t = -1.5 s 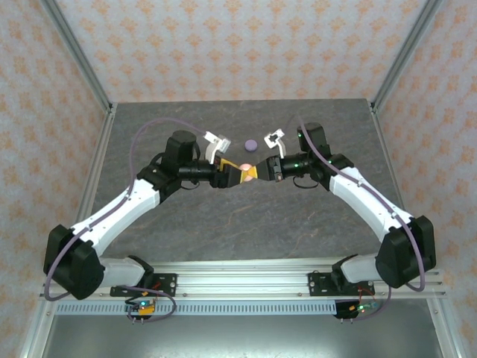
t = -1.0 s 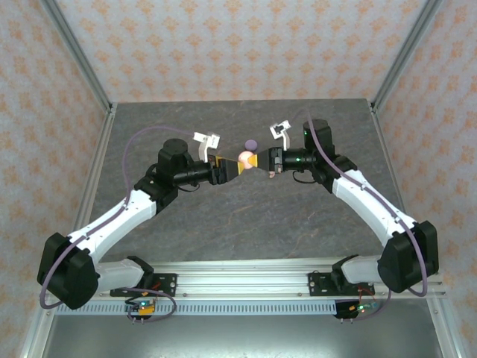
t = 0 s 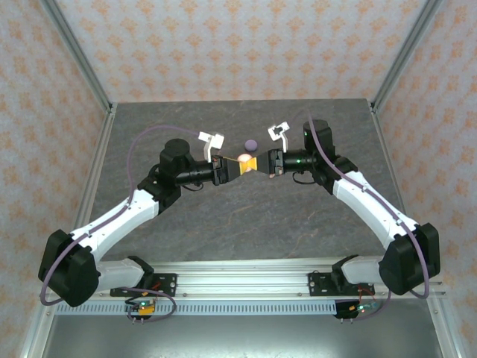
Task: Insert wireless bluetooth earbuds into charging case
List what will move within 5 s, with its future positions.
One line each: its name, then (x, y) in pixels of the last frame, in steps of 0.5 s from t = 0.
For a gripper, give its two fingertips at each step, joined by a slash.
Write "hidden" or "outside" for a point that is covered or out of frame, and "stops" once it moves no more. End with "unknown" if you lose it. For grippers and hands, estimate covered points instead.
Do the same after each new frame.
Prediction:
pink charging case: (245, 163) (245, 165) (245, 167) (244, 170) (245, 173) (245, 174) (244, 175) (244, 176) (238, 177) stops
left gripper: (248, 166)/(244, 163) (248, 169)/(243, 165) (247, 172)/(242, 167) (246, 175)/(240, 168) (246, 176)/(241, 170) (246, 178)/(241, 171) (246, 180)/(240, 172) (245, 181)/(239, 174) (240, 183)/(234, 175) stops
right gripper: (247, 163)/(248, 166) (250, 165)/(252, 167) (254, 167)/(256, 169) (254, 171)/(255, 173) (252, 173)/(253, 175) (254, 169)/(256, 171) (258, 163)/(260, 167) (262, 157)/(264, 162) (267, 161)/(271, 165) (267, 169)/(274, 169) (266, 172)/(274, 172)

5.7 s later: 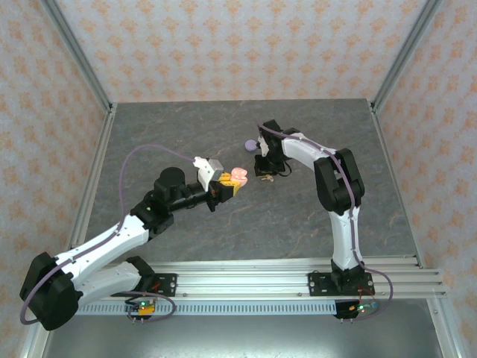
pink earbud: (266, 177) (266, 179) hidden hidden (267, 180) (268, 182) (270, 187) stops
right gripper: (260, 175)/(271, 174) (262, 178)/(273, 177) (263, 180)/(273, 181) (265, 181)/(275, 183) (265, 179)/(274, 180) (266, 181)/(273, 180) (268, 186)/(276, 185) (269, 185)/(278, 186) (267, 184)/(277, 186) (264, 184)/(274, 185) (263, 185)/(272, 185)

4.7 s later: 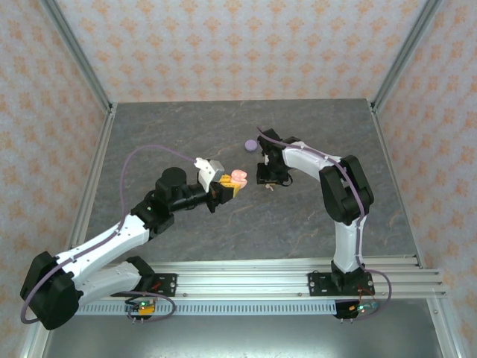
pink earbud: (269, 186) (270, 187) (270, 188) (270, 188) (270, 188) (271, 188) (268, 186) (261, 176) (252, 166) (241, 166) (239, 165)
left gripper: (240, 185)/(234, 177) (240, 185)/(234, 177) (240, 185)/(234, 177) (240, 185)/(234, 177) (240, 185)/(234, 177) (238, 184)/(231, 177) (236, 183)/(229, 178) (237, 181)/(230, 178) (239, 179)/(232, 176) (243, 175)/(236, 172) (244, 176)/(237, 173)
right gripper: (263, 183)/(273, 184) (263, 186)/(272, 186) (264, 187)/(272, 186) (265, 187)/(271, 186) (266, 187)/(271, 186) (267, 187)/(272, 186) (265, 183)/(268, 183) (258, 173)/(261, 174) (248, 162)/(251, 163) (239, 162)/(242, 164) (237, 160)/(240, 163)

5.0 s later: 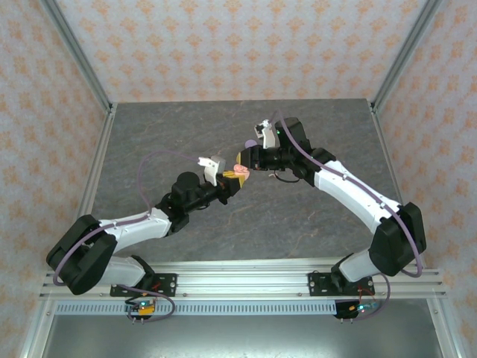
pink charging case: (241, 173) (241, 171) (241, 171) (240, 170) (239, 170) (237, 173) (232, 176) stops
pink earbud: (239, 165) (238, 165) (238, 165) (236, 167) (236, 168) (235, 172) (231, 175) stops
left gripper: (244, 176)/(237, 173) (244, 174)/(236, 171) (244, 174)/(236, 171) (243, 173)/(235, 170) (243, 174)/(235, 170) (240, 177)/(232, 173) (235, 180)/(228, 176) stops
right gripper: (237, 160)/(240, 163) (236, 160)/(239, 162) (236, 160)/(238, 163) (235, 162)/(238, 164) (236, 163)/(238, 166) (248, 162)/(251, 166) (263, 164)/(267, 166) (264, 168)/(270, 168) (263, 171)/(270, 171) (264, 174)/(272, 174) (266, 176)/(275, 176)

